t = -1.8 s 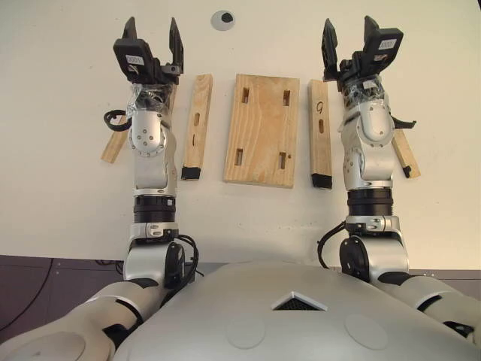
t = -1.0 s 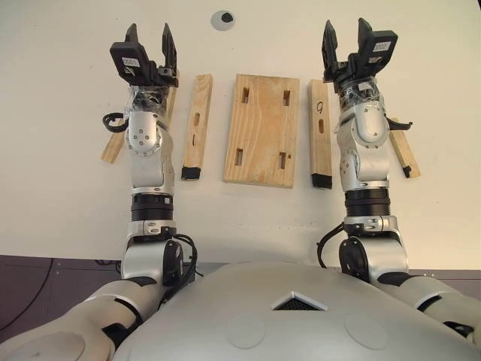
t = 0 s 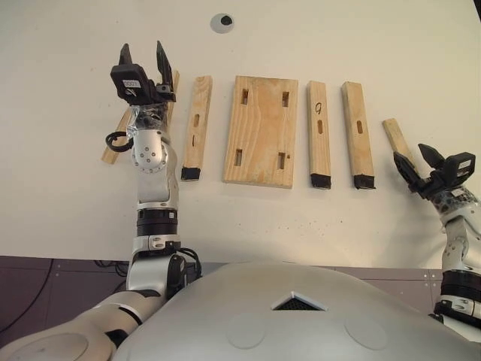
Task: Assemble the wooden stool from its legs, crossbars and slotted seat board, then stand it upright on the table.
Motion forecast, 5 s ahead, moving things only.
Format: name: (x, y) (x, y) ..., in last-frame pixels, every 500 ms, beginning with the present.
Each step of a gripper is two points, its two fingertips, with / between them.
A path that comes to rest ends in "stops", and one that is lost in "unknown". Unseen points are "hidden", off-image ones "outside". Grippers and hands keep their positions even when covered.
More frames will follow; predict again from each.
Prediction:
short wooden crossbar with black tape: (403, 148) (396, 132) (325, 54) (261, 21) (222, 34) (176, 37) (139, 80) (137, 94) stops
left gripper: (126, 43)/(159, 41) (137, 46)/(167, 42) (197, 19)/(219, 17) (229, 0)/(246, 0) (201, 4)/(216, 3) (162, 9)/(172, 7) (126, 59)/(134, 57) (126, 75)/(135, 73) (132, 95)/(147, 95) (137, 120)/(158, 121) (141, 139)/(167, 142)
right gripper: (394, 152)/(419, 144) (392, 141)/(409, 135) (320, 64)/(338, 53) (262, 40)/(279, 21) (267, 55)/(285, 35) (287, 54)/(310, 35) (291, 58)/(315, 39) (288, 62)/(312, 44) (286, 69)/(309, 52) (283, 77)/(305, 61) (281, 83)/(303, 68)

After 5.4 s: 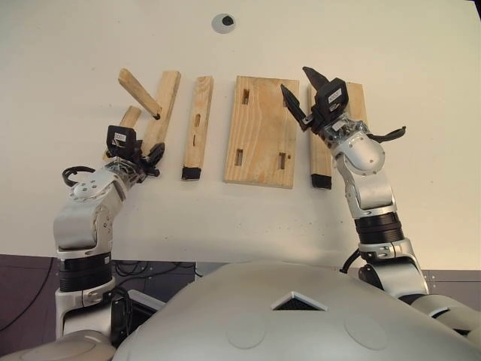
short wooden crossbar with black tape: (141, 94) (188, 0) (191, 6) (185, 12) (188, 18) (198, 29) (245, 58) (262, 89) (264, 116) (259, 135) (256, 140)
wooden leg with black-taped tenon: (160, 121) (218, 32) (243, 36) (252, 40) (253, 47) (254, 57) (296, 72) (317, 86) (325, 106) (320, 123) (317, 127)
left gripper: (142, 140)/(164, 142) (193, 65)/(216, 69) (220, 77)/(236, 83) (230, 86)/(245, 95) (232, 90)/(247, 100) (235, 90)/(239, 98) (211, 90)/(216, 90) (200, 94)/(207, 90) (171, 90)/(179, 85) (155, 90)/(163, 83) (157, 94)/(164, 87)
right gripper: (280, 83)/(303, 67) (277, 40)/(289, 29) (266, 29)/(266, 37) (255, 15)/(255, 33) (248, 21)/(251, 42) (249, 34)/(254, 48) (287, 67)/(295, 63) (300, 103)/(308, 85) (302, 134)/(306, 110) (297, 151)/(299, 124) (313, 143)/(318, 118)

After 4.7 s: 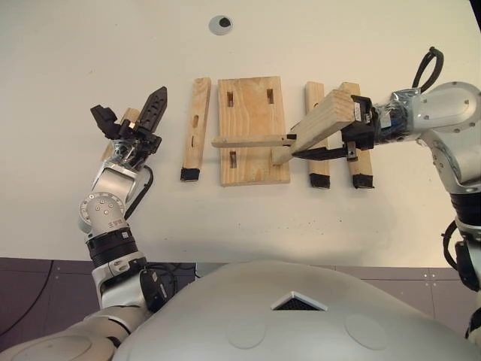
short wooden crossbar with black tape: (254, 141) (257, 140) (257, 140) (257, 140) (257, 140) (257, 140) (257, 140) (257, 140) (259, 139) (262, 138) (266, 135)
wooden leg with black-taped tenon: (313, 128) (319, 127) (319, 127) (319, 127) (319, 127) (319, 127) (319, 127) (319, 127) (320, 127) (323, 124) (329, 121)
wooden leg marked 9: (317, 135) (320, 133) (320, 131) (323, 101) (337, 9) (295, 15) (291, 11) (173, 52) (170, 101) (176, 122) (195, 123)
left gripper: (157, 92)/(165, 86) (156, 95)/(164, 88) (161, 93)/(168, 87) (170, 70)/(182, 66) (199, 0)/(228, 0) (257, 0)/(279, 0) (229, 0)/(256, 0) (189, 50)/(198, 63) (188, 96)/(196, 116) (196, 114)/(203, 143) (213, 118)/(219, 148)
right gripper: (291, 154)/(293, 127) (327, 136)/(334, 111) (312, 145)/(335, 125) (317, 112)/(334, 100) (317, 4)/(335, 0) (280, 21)/(298, 0) (274, 27)/(293, 0) (358, 0)/(372, 0) (357, 3)/(372, 0) (350, 20)/(366, 9) (343, 40)/(360, 23)

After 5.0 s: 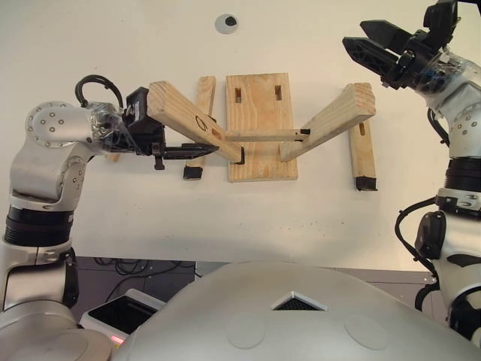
slotted wooden seat board: (261, 127) (264, 127) (267, 127) (266, 127) (266, 126) (275, 127) (265, 136) (261, 140) (262, 140) (271, 141) (271, 141)
short wooden crossbar with black tape: (266, 135) (269, 136) (274, 135) (272, 134) (278, 133) (314, 127) (319, 120) (323, 108) (312, 82) (281, 58) (280, 58)
wooden leg with black-taped tenon: (329, 121) (330, 123) (334, 123) (332, 120) (337, 116) (364, 95) (351, 75) (333, 55) (291, 40) (236, 39) (234, 41)
wooden leg marked 9: (195, 123) (210, 122) (220, 120) (219, 119) (226, 123) (276, 135) (310, 144) (339, 137) (348, 95) (329, 40) (325, 41)
left gripper: (213, 118)/(219, 148) (226, 120)/(231, 149) (228, 123)/(236, 149) (221, 120)/(231, 147) (203, 104)/(219, 130) (249, 96)/(260, 125) (223, 65)/(240, 90) (220, 53)/(232, 81) (234, 79)/(235, 114) (229, 112)/(233, 143) (147, 51)/(180, 83)
right gripper: (343, 40)/(360, 23) (336, 53)/(353, 39) (334, 56)/(351, 42) (355, 57)/(373, 44) (418, 88)/(434, 78) (314, 162)/(321, 134) (319, 188)/(325, 158) (310, 199)/(317, 170) (291, 180)/(305, 155) (306, 148)/(327, 126) (313, 135)/(335, 112)

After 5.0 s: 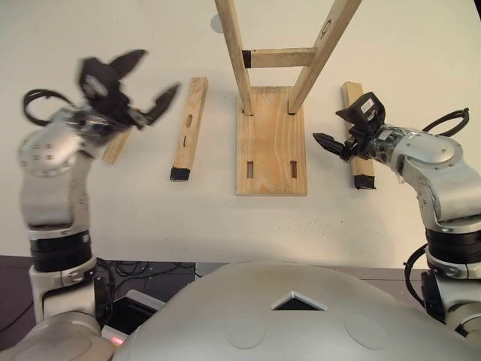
plain short wooden crossbar: (121, 134) (121, 134) (87, 17) (249, 0) (261, 0) (375, 8) (427, 53) (393, 108) (383, 112) (387, 111) (449, 22)
wooden leg with black-taped tenon: (358, 135) (358, 135) (362, 136) (358, 135) (358, 135) (358, 135) (361, 135) (364, 137) (364, 139) (363, 138) (413, 49)
left gripper: (147, 51)/(180, 83) (108, 146)/(123, 150) (76, 39)/(96, 43) (234, 0)/(271, 0) (244, 0)/(282, 0) (160, 0)/(199, 0) (95, 0)/(132, 0) (87, 0)/(120, 0) (89, 0)/(125, 0) (103, 14)/(136, 13) (207, 32)/(229, 35)
right gripper: (313, 135)/(335, 112) (315, 135)/(337, 114) (337, 61)/(365, 38) (323, 0)/(346, 0) (329, 0)/(351, 0) (421, 0)/(430, 0) (449, 36)/(454, 37) (396, 88)/(407, 89) (373, 121)/(389, 116) (358, 151)/(380, 141) (406, 70)/(424, 71)

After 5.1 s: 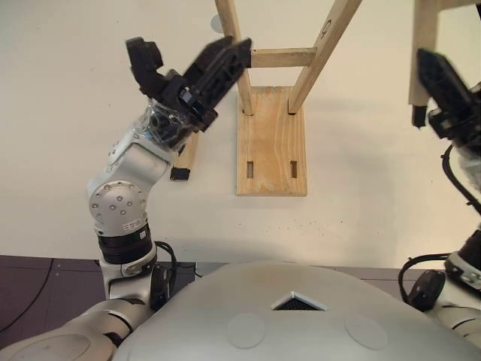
plain short wooden crossbar: (464, 0) (425, 6) (418, 15) (342, 41) (287, 98) (282, 120) (285, 144) (288, 149) (291, 148) stops
wooden leg with black-taped tenon: (426, 26) (362, 44) (341, 63) (264, 64) (222, 97) (219, 116) (221, 136) (225, 140) (230, 141) (234, 142) (235, 142)
left gripper: (232, 36)/(251, 39) (337, 31)/(374, 33) (341, 26)/(374, 27) (275, 50)/(293, 65) (237, 93)/(250, 115) (237, 113)/(248, 137) (242, 132)/(248, 159) (226, 139)/(236, 159) (205, 142)/(221, 152) (183, 146)/(205, 146) outside
right gripper: (419, 49)/(436, 52) (372, 96)/(389, 74) (354, 113)/(368, 88) (355, 105)/(360, 89) (376, 93)/(383, 83) (377, 93)/(385, 84) (373, 96)/(382, 87) (366, 103)/(377, 93) (358, 112)/(371, 101) (351, 120)/(364, 108) (397, 40)/(407, 34)

